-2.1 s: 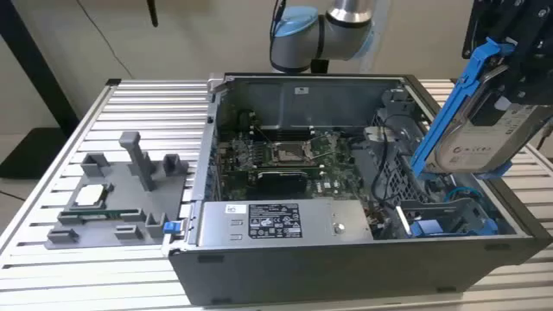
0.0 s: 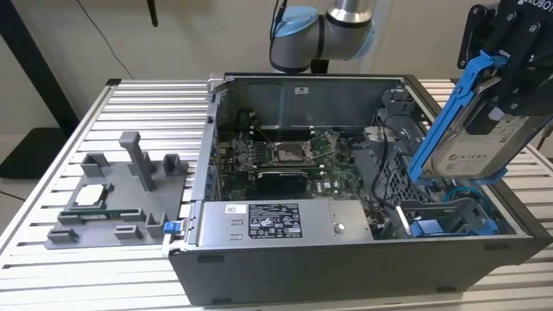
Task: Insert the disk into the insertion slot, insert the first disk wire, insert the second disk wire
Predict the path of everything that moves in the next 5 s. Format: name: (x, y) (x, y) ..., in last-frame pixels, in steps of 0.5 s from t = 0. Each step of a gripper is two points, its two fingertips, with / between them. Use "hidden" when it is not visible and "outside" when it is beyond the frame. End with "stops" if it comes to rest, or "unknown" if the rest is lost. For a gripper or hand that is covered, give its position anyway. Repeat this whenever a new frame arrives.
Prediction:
hard disk in blue caddy: (486, 125) (483, 133) (480, 140) (479, 145) (478, 149) (475, 153) (474, 155) (474, 156) (472, 158) (470, 162) (468, 165)
gripper: (470, 124)/(470, 124) (468, 130)/(468, 130) (467, 138)/(467, 138) (467, 144)/(467, 144) (468, 147)/(468, 147) (465, 152)/(465, 152) (464, 153)/(464, 153) (464, 153)/(464, 153) (463, 156)/(463, 156) (461, 159)/(461, 159) (460, 162)/(460, 162)

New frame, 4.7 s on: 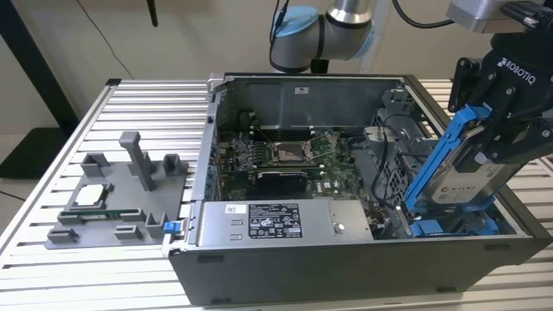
hard disk in blue caddy: (469, 163) (467, 166) (465, 169) (463, 172) (461, 175) (458, 179) (455, 184) (451, 190) (448, 194) (448, 195) (438, 214)
gripper: (461, 160)/(461, 160) (459, 163)/(459, 163) (458, 165)/(458, 165) (457, 168)/(457, 168) (455, 171)/(455, 171) (452, 176)/(452, 176) (449, 180)/(449, 180) (446, 185)/(446, 185) (443, 189)/(443, 189) (443, 189)/(443, 189) (431, 158)/(467, 211)

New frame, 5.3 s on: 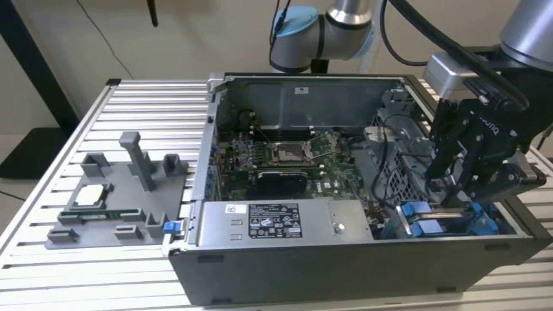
gripper: (431, 159)/(467, 211) (431, 159)/(467, 211) (432, 158)/(468, 210) (435, 151)/(473, 204) (438, 146)/(477, 199) (436, 146)/(475, 199) (436, 146)/(475, 199) (435, 145)/(474, 197) (435, 141)/(472, 193) (435, 137)/(471, 189) (431, 132)/(464, 182)

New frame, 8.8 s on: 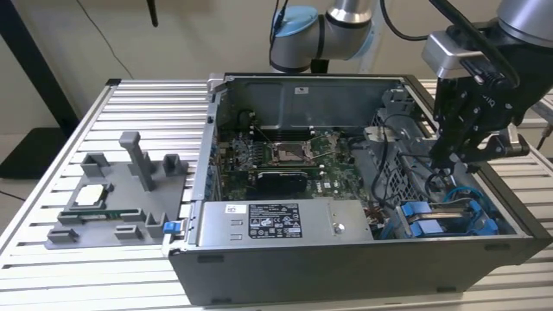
gripper: (431, 129)/(464, 178) (431, 130)/(463, 179) (433, 137)/(458, 175) (441, 159)/(441, 159) (441, 159)/(441, 159) (442, 160)/(442, 160) (444, 163)/(444, 163) (447, 168)/(447, 168) (452, 172)/(452, 172) (454, 176)/(454, 176) (454, 177)/(454, 177)

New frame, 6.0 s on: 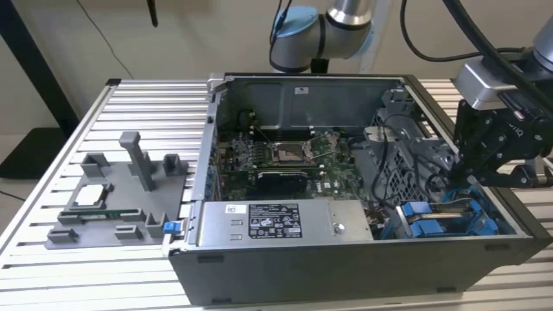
black disk wire: (427, 165) (429, 166) (431, 167) (433, 168) (434, 169) stops
gripper: (459, 180)/(459, 180) (461, 184)/(461, 184) (461, 186)/(461, 186) (459, 189)/(459, 189) (461, 194)/(461, 194) stops

